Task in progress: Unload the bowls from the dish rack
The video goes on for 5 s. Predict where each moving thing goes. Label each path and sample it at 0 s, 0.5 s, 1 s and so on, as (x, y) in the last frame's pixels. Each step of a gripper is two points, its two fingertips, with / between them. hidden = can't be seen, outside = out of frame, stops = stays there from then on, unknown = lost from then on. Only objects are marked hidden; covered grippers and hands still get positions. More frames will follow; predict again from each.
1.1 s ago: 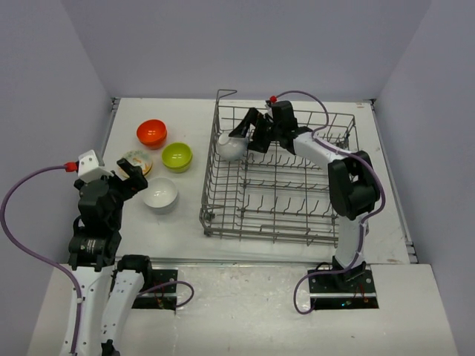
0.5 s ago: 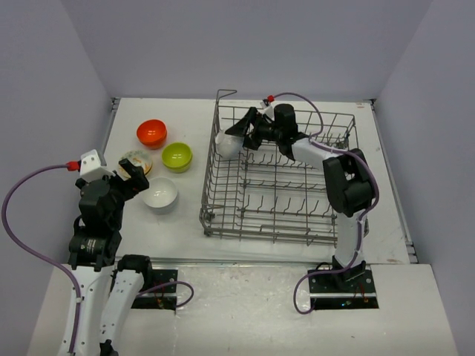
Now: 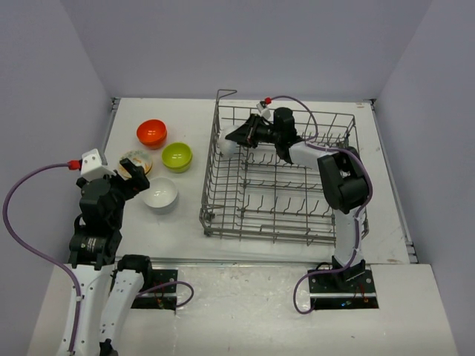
white bowl: (229, 142) (231, 142) (247, 124) hidden (230, 156) (225, 153) (165, 129) (153, 168) (156, 178) (159, 186) (160, 189)
robot's left gripper: (113, 179)/(141, 167) (117, 178)/(144, 167) (131, 135)/(160, 127) (181, 117)/(209, 116) (213, 146)/(225, 149) (213, 151)/(214, 151) (146, 131)/(146, 131) (134, 179)/(134, 179) (141, 186)/(141, 186) (143, 194)/(144, 193) (140, 198)/(144, 195)
robot's right gripper: (227, 138)/(228, 139) (227, 139)/(227, 140) (239, 129)/(240, 129) (223, 191)/(223, 190) (220, 180)/(220, 179) (220, 179)/(220, 176) (227, 172)/(247, 142) (267, 168)/(299, 150) (264, 172)/(294, 155) (263, 175)/(292, 157) (264, 178)/(292, 159)

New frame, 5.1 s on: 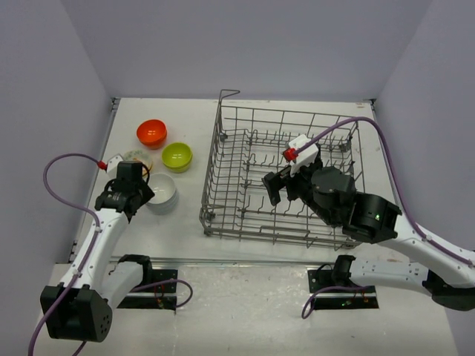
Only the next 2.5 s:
robot's left gripper: (138, 199)/(147, 193) (123, 188)/(147, 172) (82, 166)/(115, 151) (82, 188)/(115, 176) (83, 189)/(116, 177) (87, 190)/(119, 178)
robot's right gripper: (264, 178)/(292, 159) (267, 174)/(296, 158) (326, 168)/(359, 164) (345, 185)/(377, 183) (342, 184)/(373, 183) (341, 182)/(373, 183)

